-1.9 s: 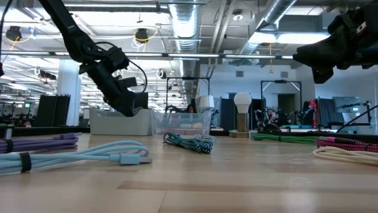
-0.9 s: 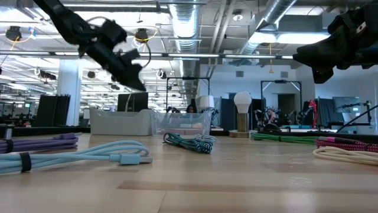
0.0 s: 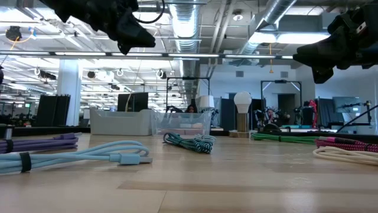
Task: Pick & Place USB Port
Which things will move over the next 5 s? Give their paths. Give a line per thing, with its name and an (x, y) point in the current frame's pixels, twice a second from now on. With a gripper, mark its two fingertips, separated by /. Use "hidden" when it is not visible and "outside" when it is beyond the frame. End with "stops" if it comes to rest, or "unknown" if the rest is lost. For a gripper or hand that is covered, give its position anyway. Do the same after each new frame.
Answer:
green coiled cable: (286, 138) (286, 138) (286, 138) (286, 138) (286, 138) (286, 138) (286, 138) (285, 138) (285, 138) (280, 129) (244, 92)
robot's left gripper: (154, 44)/(153, 40) (135, 18)/(133, 15) (108, 39)/(105, 36) (100, 38)/(96, 35) (102, 49)/(99, 47) (96, 50)/(96, 50) (94, 59)/(94, 59) (95, 57)/(95, 56) stops
robot's right gripper: (296, 53)/(293, 58) (292, 45)/(290, 50) (278, 56)/(278, 61) (283, 86)/(286, 86) (297, 117)/(299, 114) (293, 125)/(294, 123) (291, 125)/(293, 123) (292, 141)/(296, 138) (293, 142)/(293, 142) (286, 129)/(286, 129) (251, 94)/(251, 94)

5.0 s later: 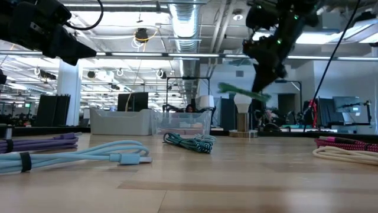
green coiled cable: (244, 92) (224, 80) (191, 83) (185, 96) (188, 103) (190, 111) (182, 127) stops
robot's right gripper: (251, 94)/(251, 94) (229, 84)/(229, 84) (197, 87)/(197, 87) (191, 99)/(191, 99) (193, 104)/(193, 104) (191, 104)/(192, 104) (192, 91)/(194, 91) (188, 60)/(190, 61) (193, 59)/(194, 60) (193, 63)/(195, 65) (203, 81)/(211, 85)

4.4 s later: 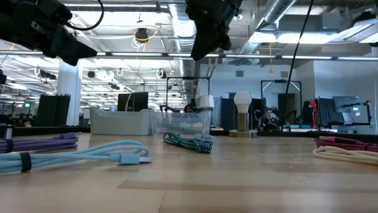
pale gray coiled cable: (205, 139) (205, 139) (205, 139) (205, 139) (205, 139) (205, 139) (207, 129) (207, 96) (206, 70) (203, 83) (194, 101)
robot's right gripper: (194, 59)/(195, 61) (204, 82)/(211, 85) (204, 95)/(215, 99) (204, 131)/(214, 132) (202, 137)/(210, 137) (206, 137)/(206, 137) (209, 126)/(209, 126) (212, 91)/(212, 91) (205, 59)/(205, 59) (204, 82)/(204, 82) (195, 93)/(195, 93)

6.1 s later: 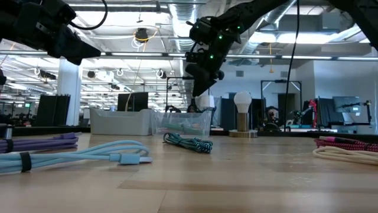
pink and black braided cable: (353, 146) (353, 146) (353, 146) (353, 146) (353, 146) (353, 146) (353, 146) (353, 146) (347, 146) (337, 137) (305, 119)
robot's right gripper: (193, 96)/(196, 96) (196, 78)/(199, 81) (244, 74)/(244, 78) (266, 64)/(266, 63) (298, 62)/(299, 63) (367, 77)/(369, 81) outside outside outside outside (313, 110)/(313, 110)

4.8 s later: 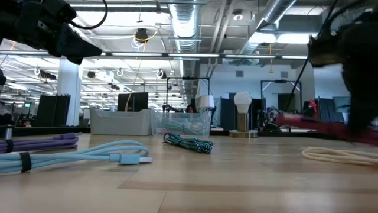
pink and black braided cable: (331, 128) (266, 105) (201, 82) (148, 63) (138, 60) (129, 56) (122, 53) (122, 53) (122, 55) (119, 61) (116, 66)
robot's left gripper: (101, 53)/(101, 53) (116, 45)/(116, 45) (123, 49)/(122, 47) (124, 49)/(122, 43) (124, 48)/(122, 41) (124, 47)/(122, 42) (123, 46)/(123, 43) (123, 45)/(123, 44) (123, 47)/(123, 46) (123, 55)/(123, 55) (117, 59)/(117, 59)
robot's right gripper: (349, 132)/(349, 132) (252, 94)/(252, 94) (191, 80)/(191, 80) (144, 70)/(144, 70) (123, 68)/(123, 68) (125, 61)/(125, 61) (125, 60)/(125, 60) (124, 59)/(124, 59) (139, 50)/(141, 52) (166, 70)/(167, 72) (177, 60)/(177, 60)

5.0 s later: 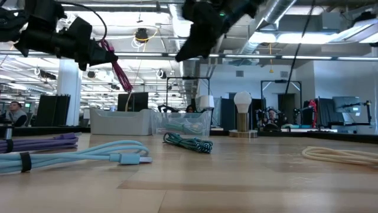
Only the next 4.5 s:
pink and black braided cable: (116, 66) (114, 74) (117, 91) (118, 105) (118, 110) (111, 113) (107, 115) stops
robot's left gripper: (117, 59)/(117, 59) (112, 69)/(112, 69) (118, 89)/(119, 88) (120, 102)/(121, 102) (117, 104)/(121, 101) (122, 76)/(128, 70) (130, 39)/(127, 32) (133, 8)/(129, 3) (110, 3)/(110, 3) (110, 23)/(110, 23)
robot's right gripper: (177, 60)/(177, 60) (228, 46)/(228, 46) (254, 39)/(254, 40) (254, 37)/(254, 38) (254, 36)/(253, 36) (254, 36)/(253, 37) (252, 40)/(251, 40) (247, 58)/(247, 58) (271, 48)/(271, 48) (309, 64)/(309, 64)

